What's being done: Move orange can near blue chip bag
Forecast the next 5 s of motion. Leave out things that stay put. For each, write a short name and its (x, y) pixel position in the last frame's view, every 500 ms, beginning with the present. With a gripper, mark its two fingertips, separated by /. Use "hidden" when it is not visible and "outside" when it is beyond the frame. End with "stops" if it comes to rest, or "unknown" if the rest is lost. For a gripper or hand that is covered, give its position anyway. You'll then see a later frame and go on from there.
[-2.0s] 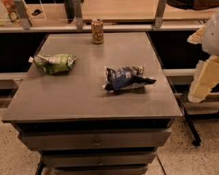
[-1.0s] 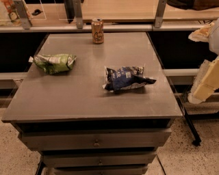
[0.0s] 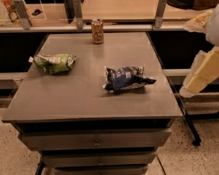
robot gripper: (183, 94)/(184, 27) (173, 79)/(180, 16) (164, 57)/(175, 3) (156, 46)/(170, 0) (155, 46)/(169, 0) (127, 53)/(153, 14) (92, 66)/(129, 38) (88, 63)/(121, 38) (91, 59)/(120, 37) (94, 56)/(119, 36) (95, 53)/(117, 33)

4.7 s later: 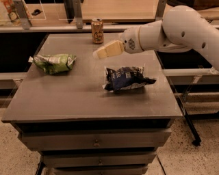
robot gripper: (95, 55)/(119, 36) (95, 51)/(117, 32) (95, 48)/(114, 29) (96, 42)/(113, 24) (98, 33)/(116, 17) (96, 35)/(112, 20) (95, 37)/(108, 23) (91, 38)/(102, 24) (87, 38)/(97, 25) (85, 36)/(95, 24) (85, 34)/(93, 24)

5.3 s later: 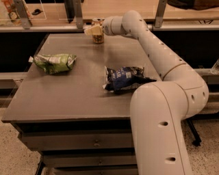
orange can: (98, 31) (98, 30) (99, 28) (104, 29) (110, 30) (115, 33) (120, 35) (125, 39) (128, 44) (130, 51) (131, 56)
robot gripper: (86, 32)/(92, 24) (88, 28)/(92, 23) (90, 25)/(92, 21) (95, 26)/(98, 22) (102, 28)/(104, 23) (107, 30)/(110, 25) (112, 32)/(115, 27) (117, 36)/(120, 30) (120, 41)/(123, 35) (122, 48)/(124, 41) (123, 53)/(126, 46)

